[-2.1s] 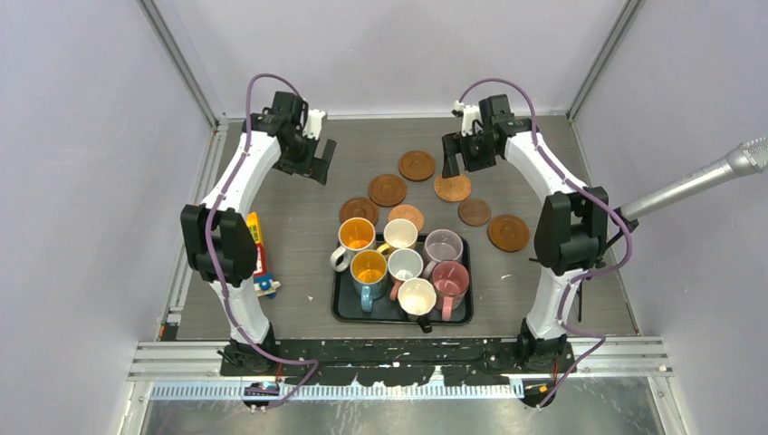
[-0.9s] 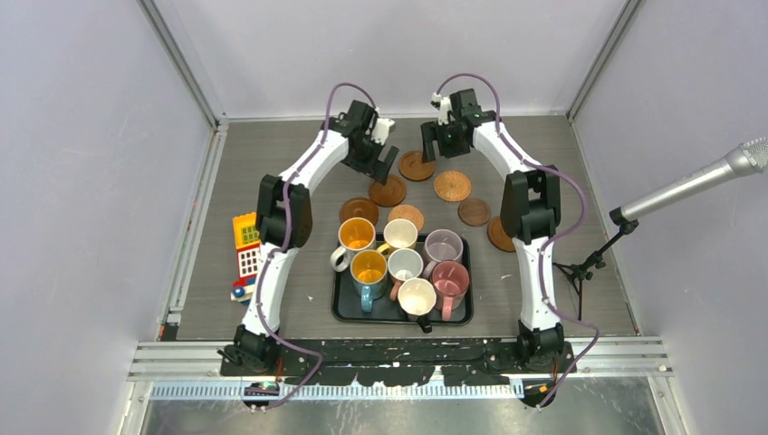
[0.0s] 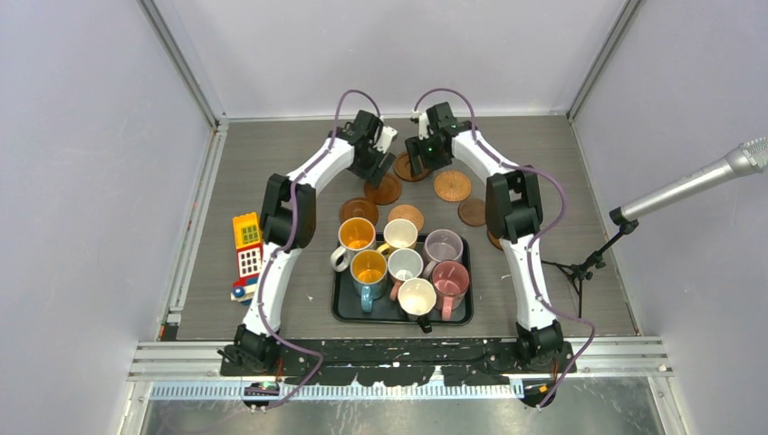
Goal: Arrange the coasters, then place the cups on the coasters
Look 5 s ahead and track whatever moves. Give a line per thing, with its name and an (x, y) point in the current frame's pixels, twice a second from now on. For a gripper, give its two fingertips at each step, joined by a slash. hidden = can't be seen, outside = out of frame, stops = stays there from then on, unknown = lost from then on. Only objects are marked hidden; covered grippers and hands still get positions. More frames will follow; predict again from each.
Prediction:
brown wooden coaster: (383, 189) (350, 181) (302, 174) (263, 178) (251, 180) (253, 179) (251, 180) (251, 180) hidden hidden (246, 180)
brown wooden coaster: (412, 167) (395, 169) (379, 171) (367, 172) (358, 172) (353, 173) (353, 173) (345, 173) (318, 175) (297, 180) (283, 181)
robot's left gripper: (360, 174)/(377, 185) (332, 170)/(348, 176) (285, 171)/(299, 172) (236, 180)/(249, 179) (232, 178)/(256, 177) (302, 160)/(327, 165) (328, 163)/(352, 171) (331, 164)/(346, 170) (301, 170)/(312, 174) (274, 178)/(284, 180) (266, 179)/(276, 181)
robot's right gripper: (412, 176)/(430, 170) (399, 177)/(414, 171) (383, 179)/(397, 172) (370, 181)/(384, 173) (361, 181)/(375, 173) (359, 178)/(374, 170) (397, 158)/(415, 151) (393, 166)/(412, 159) (380, 173)/(398, 165) (375, 177)/(392, 169) (371, 180)/(388, 172)

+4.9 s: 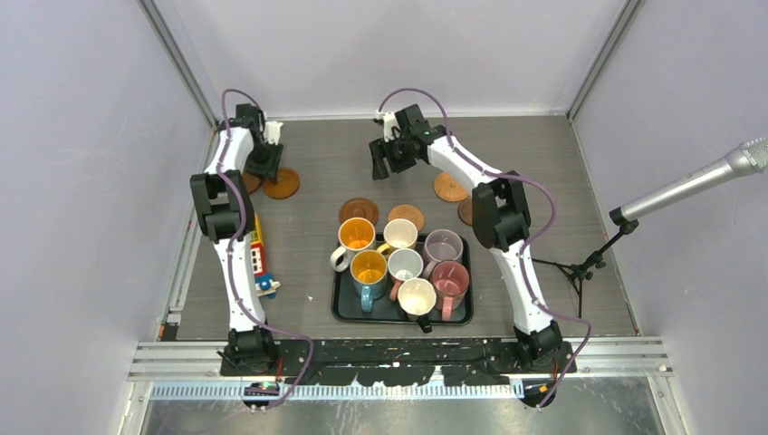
brown wooden coaster: (359, 214) (359, 214) (359, 214) (359, 214) (359, 214) (360, 213) (358, 190) (343, 176) stops
robot's left gripper: (264, 179)/(275, 181) (276, 173)/(286, 175) (272, 173)/(292, 178) (297, 164)/(319, 172) (345, 180)/(361, 195) (351, 195)/(363, 211) (353, 176)/(362, 185) (327, 163)/(337, 170) (329, 167)/(338, 173) (327, 168)/(344, 181) (327, 164)/(347, 179)
robot's right gripper: (373, 179)/(390, 171) (369, 182)/(386, 173) (369, 182)/(386, 173) (386, 165)/(411, 163) (406, 154)/(434, 153) (409, 157)/(437, 154) (441, 163)/(468, 160) (459, 185)/(484, 180) (484, 204)/(506, 199) (499, 215)/(518, 209) (507, 226)/(524, 219)

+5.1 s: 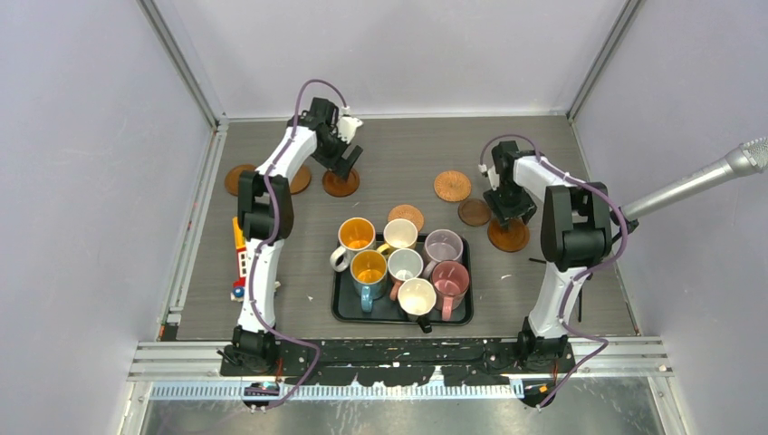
brown wooden coaster: (508, 233) (514, 202) (491, 155) (445, 152) (416, 164) (402, 174) (399, 178) stops
robot's left gripper: (327, 163)/(348, 178) (327, 160)/(348, 175) (321, 153)/(344, 168) (317, 152)/(341, 167) stops
robot's right gripper: (508, 230)/(525, 223) (519, 196)/(537, 190) (490, 149)/(506, 144) (437, 151)/(451, 142) (406, 161)/(418, 151) (394, 176)/(404, 167) (393, 178)/(403, 169) (391, 181)/(401, 172) (391, 182)/(404, 172) (426, 178)/(441, 170) (430, 191)/(443, 183)

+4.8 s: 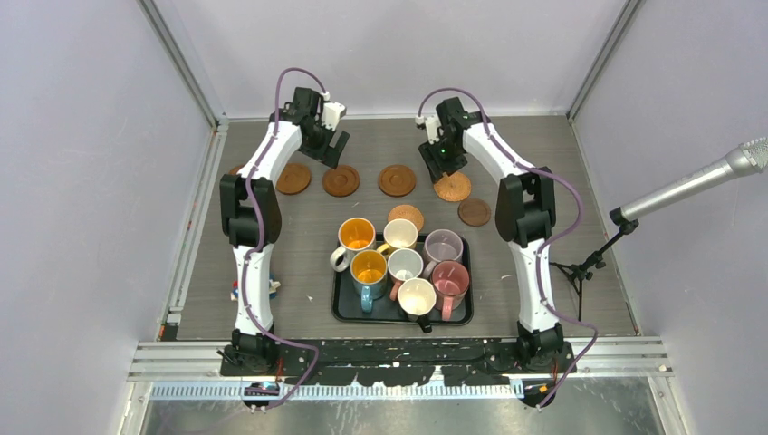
light orange coaster: (406, 219) (406, 219) (406, 219) (423, 216) (475, 216) (497, 195) stops
small dark brown coaster: (474, 211) (474, 211) (474, 211) (474, 211) (505, 205) (531, 193) (532, 193) (532, 193) (533, 193) (542, 191) (548, 188)
robot's right gripper: (433, 182)/(446, 175) (427, 203)/(440, 195) (411, 214)/(423, 204) (432, 212)/(438, 207) (485, 212)/(491, 208) (503, 189)/(510, 185) (504, 184)/(514, 179) (519, 180)/(528, 176) (519, 197)/(535, 191) (527, 197)/(538, 193) (532, 187)/(544, 182)

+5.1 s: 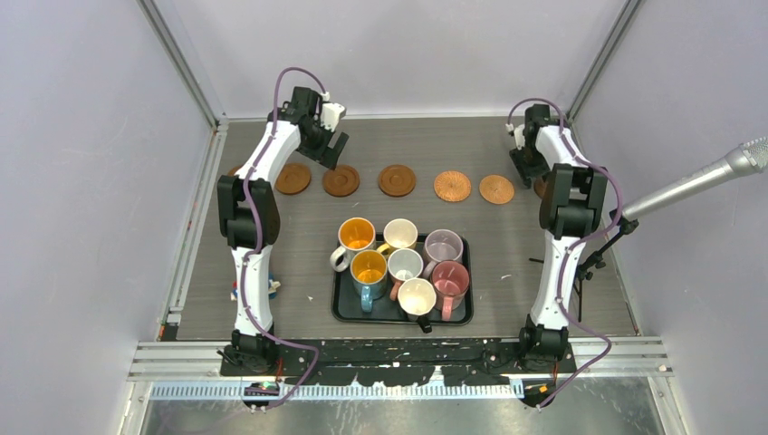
robot's left gripper: (310, 155)/(335, 168) (310, 155)/(335, 168) (310, 156)/(335, 169) (308, 157)/(333, 169) (308, 157)/(333, 169) (308, 157)/(334, 169) (308, 157)/(334, 169) (308, 157)/(334, 169) (308, 159)/(333, 171) (308, 161)/(333, 173) (312, 171)/(337, 183)
robot's right gripper: (528, 187)/(543, 181) (500, 195)/(514, 191) (485, 214)/(499, 212) (489, 200)/(503, 201) (501, 197)/(516, 198) (526, 207)/(540, 208) (533, 197)/(548, 197) (525, 192)/(539, 192) (488, 206)/(500, 204) (460, 210)/(467, 209) (455, 201)/(462, 200)

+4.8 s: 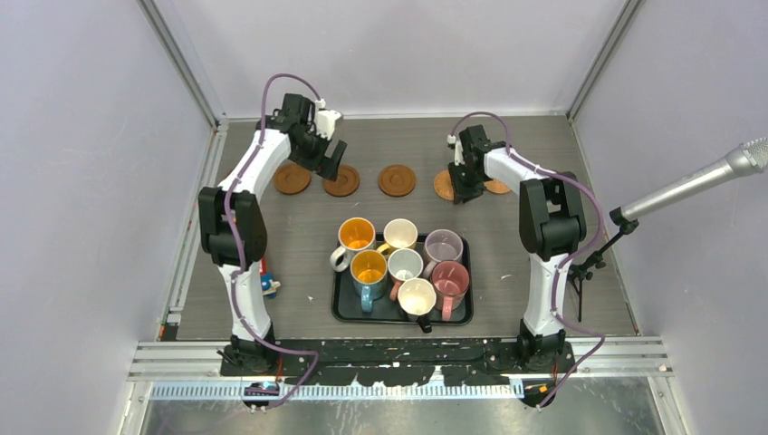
white patterned mug with orange interior: (355, 240) (355, 240) (355, 240) (355, 240) (355, 240) (355, 240) (356, 238) (354, 236) (348, 230) (307, 171) (255, 160)
robot's left gripper: (311, 166)/(336, 178) (309, 178)/(332, 193) (308, 225)/(323, 247) (319, 254)/(335, 275) (322, 248)/(339, 267) (329, 247)/(343, 263) (331, 246)/(339, 254) (332, 248)/(336, 252) (326, 240)/(331, 245) (290, 186)/(296, 189) (227, 173)/(234, 173)
robot's right gripper: (455, 203)/(463, 201) (453, 200)/(461, 198) (443, 191)/(465, 186) (445, 174)/(471, 168) (463, 119)/(494, 116) (464, 141)/(495, 138) (465, 148)/(496, 146) stops

